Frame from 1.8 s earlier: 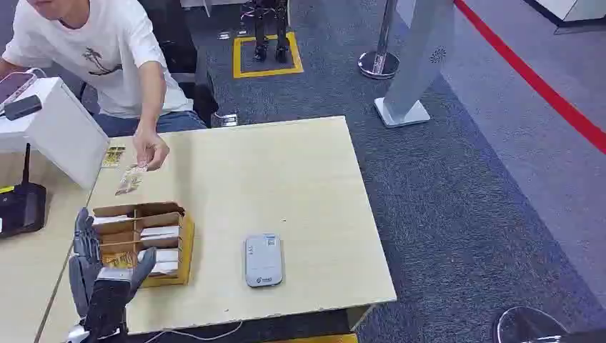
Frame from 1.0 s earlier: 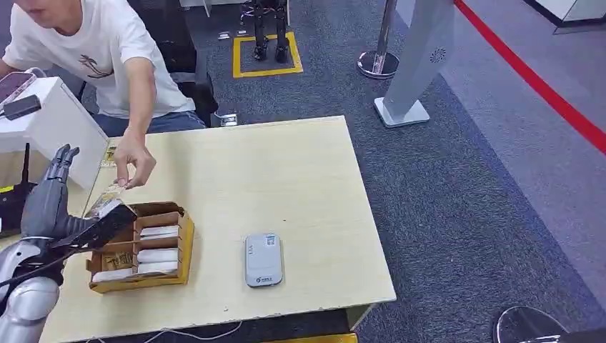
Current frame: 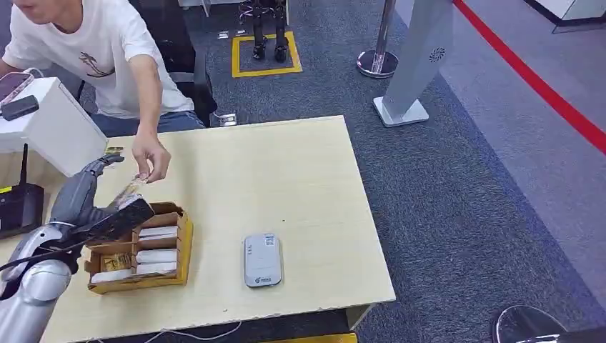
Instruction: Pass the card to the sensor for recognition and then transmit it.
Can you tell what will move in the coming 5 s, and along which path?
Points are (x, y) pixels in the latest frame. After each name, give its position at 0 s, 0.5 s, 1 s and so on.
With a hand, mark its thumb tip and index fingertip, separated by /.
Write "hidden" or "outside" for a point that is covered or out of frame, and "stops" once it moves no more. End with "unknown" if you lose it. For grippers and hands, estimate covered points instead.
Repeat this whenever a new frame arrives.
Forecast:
printed card: (127, 193) (123, 184) (124, 187) (124, 188) (130, 168) (130, 176) (125, 213) (120, 244) (97, 185) (80, 127) (48, 45)
left robot hand: (132, 203)/(122, 158) (122, 189)/(116, 175) (122, 191)/(116, 178) (123, 193)/(116, 180) (130, 169)/(123, 154) (131, 177)/(126, 162) (126, 217)/(123, 202) (120, 250)/(118, 236) (99, 190)/(93, 178) (84, 131)/(75, 120) (51, 52)/(41, 36)
human hand (person's left) on the right: (144, 176)/(149, 181) (146, 179)/(143, 189) (120, 154)/(115, 169) (109, 143)/(104, 160) (111, 141)/(106, 157) (111, 144)/(107, 159) (110, 150)/(106, 164) (111, 162)/(106, 179) (109, 181)/(104, 198) (105, 193)/(101, 210) (101, 186)/(96, 203)

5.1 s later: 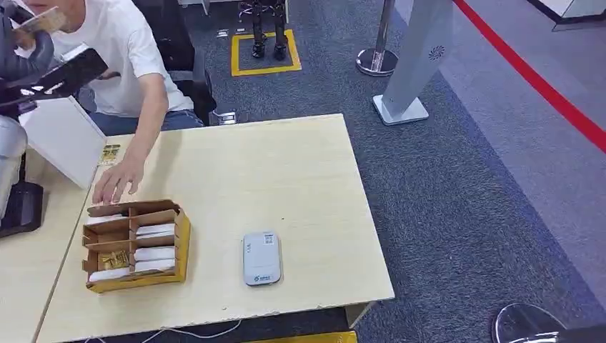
printed card: (40, 27) hidden (143, 9) (180, 78) (191, 112) (204, 137) (218, 169) (212, 196) (197, 221) (198, 200) (221, 199)
left robot hand: (42, 34)/(31, 17) outside (141, 14)/(132, 1) (178, 83)/(172, 68) (189, 116)/(187, 103) (204, 141)/(202, 129) (218, 172)/(216, 161) (212, 200)/(210, 190) (197, 224)/(194, 214) (199, 204)/(195, 193) (223, 202)/(218, 191)
right robot hand: outside (386, 327)/(399, 313) (398, 312)/(413, 302) (413, 304)/(429, 294) (417, 303)/(431, 292) (417, 307)/(431, 296) (422, 314)/(435, 302) (426, 320)/(439, 308) (429, 324)/(442, 312) (422, 313)/(435, 302) (419, 305)/(432, 294)
human hand (person's left) on the right: (100, 185)/(95, 201) (109, 153)/(108, 168) (110, 145)/(109, 162) stops

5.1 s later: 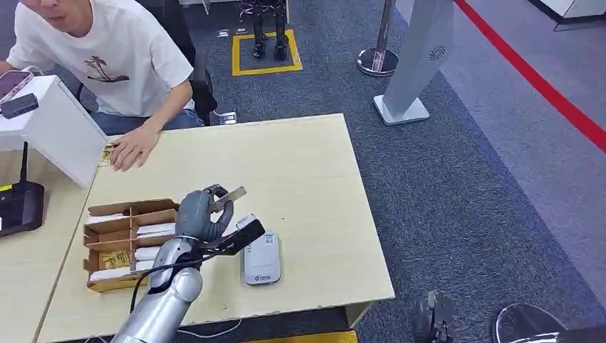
printed card: (226, 200) (239, 208) (244, 216) (239, 229) (233, 243) (229, 251) (228, 251) (223, 247) (218, 238) (225, 224) (234, 218)
left robot hand: (228, 203)/(223, 192) (241, 212)/(237, 200) (245, 220)/(241, 208) (240, 233)/(236, 222) (234, 247)/(230, 235) (230, 255)/(227, 243) (229, 255)/(225, 243) (224, 251)/(220, 240) (219, 242)/(215, 231) (226, 228)/(221, 217) (235, 222)/(230, 210)
right robot hand: (419, 303)/(432, 293) (420, 305)/(434, 294) (423, 307)/(437, 297) (426, 310)/(440, 299) (429, 312)/(443, 302) (431, 314)/(445, 303) (431, 314)/(445, 303) (431, 314)/(446, 304) (435, 317)/(450, 308) (436, 321)/(451, 312) (434, 322)/(448, 313)
human hand (person's left) on the right: (111, 143)/(110, 162) (111, 143)/(110, 162) (111, 143)/(110, 162) (111, 143)/(110, 162) (111, 143)/(110, 162) (111, 143)/(110, 162) (111, 143)/(110, 162) (111, 143)/(110, 162) (116, 153)/(124, 172) (136, 180)/(159, 196) (143, 190)/(165, 204)

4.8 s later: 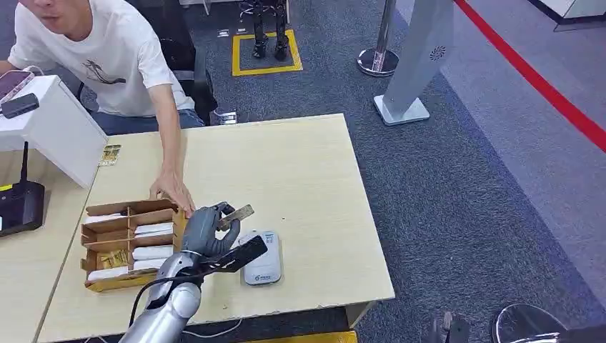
printed card: (235, 217) (232, 220) (235, 220) (257, 219) (259, 235) (240, 250) (208, 254) (130, 231) (60, 217) hidden hidden
yellow cardboard box with dividers: (134, 244) (134, 244) (134, 244) (134, 244) (134, 244) (134, 244) (127, 244) (101, 243) stops
left robot hand: (236, 221)/(231, 209) (233, 223)/(229, 212) (236, 224)/(233, 212) (259, 222)/(255, 209) (259, 239)/(257, 227) (240, 254)/(237, 242) (209, 258)/(204, 246) (134, 235)/(126, 224) (65, 219)/(51, 209) outside outside
right robot hand: (435, 322)/(448, 313) (434, 322)/(447, 313) (432, 322)/(446, 312) (428, 321)/(443, 311) (426, 323)/(440, 314) (426, 324)/(440, 315) (425, 326)/(440, 317) (424, 328)/(439, 319) (424, 325)/(438, 315) (425, 313)/(438, 302) (422, 300)/(436, 289)
human hand (person's left) on the right: (152, 198)/(181, 210) (129, 179)/(141, 194) (111, 163)/(110, 180) (112, 164)/(113, 181) (111, 166)/(115, 182) (112, 166)/(115, 182) (112, 166)/(115, 182) (115, 167)/(119, 181) (101, 174)/(109, 182) (2, 171)/(4, 184) (1, 149)/(0, 139)

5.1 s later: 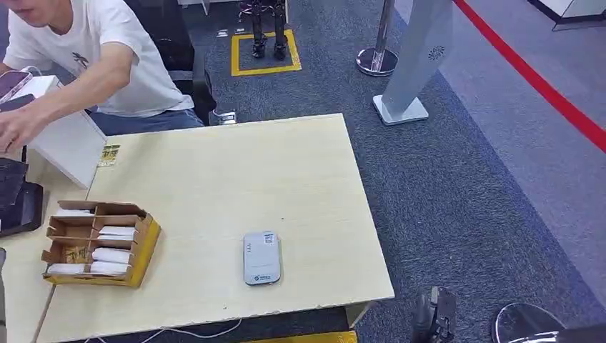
printed card: hidden (42, 121) (107, 153) stops
yellow cardboard box with dividers: (102, 243) (102, 243) (102, 243) (102, 243) (107, 242) (120, 241) (128, 240) stops
left robot hand: outside outside (47, 166)/(11, 124) (118, 168)/(82, 128) (162, 175)/(123, 133) (166, 188)/(119, 137) (143, 181)/(104, 111) (131, 192)/(110, 127) (127, 208)/(110, 142) (148, 194)/(133, 126) (175, 175)/(163, 104)
right robot hand: (421, 298)/(435, 288) (420, 297)/(433, 286) (422, 295)/(435, 284) (425, 297)/(438, 287) (426, 300)/(441, 290) (427, 302)/(442, 294) (431, 305)/(445, 296) (436, 306)/(451, 299) (443, 309)/(459, 303) (443, 305)/(459, 300) (442, 300)/(458, 296)
human hand (person's left) on the right: (3, 144)/(0, 134) (54, 113)/(54, 103) (112, 134)/(114, 147) (118, 167)/(122, 183) (118, 180)/(122, 197) (111, 162)/(111, 179) (105, 144)/(102, 164) stops

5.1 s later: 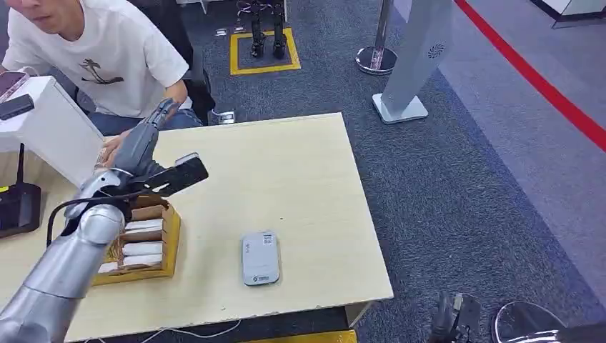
left robot hand: (180, 171)/(169, 100) (137, 239)/(111, 167) (95, 308)/(52, 234) (99, 305)/(54, 240) (102, 265)/(66, 198) (107, 266)/(71, 200) (111, 266)/(76, 203) (113, 262)/(72, 194) (103, 247)/(62, 175) (77, 215)/(42, 142) (56, 190)/(26, 116)
right robot hand: (442, 298)/(458, 295) (445, 305)/(461, 301) (448, 311)/(463, 307) (445, 309)/(460, 304) (442, 304)/(457, 299) (443, 305)/(458, 300) (443, 305)/(458, 300) (443, 306)/(458, 302) (444, 307)/(459, 303) stops

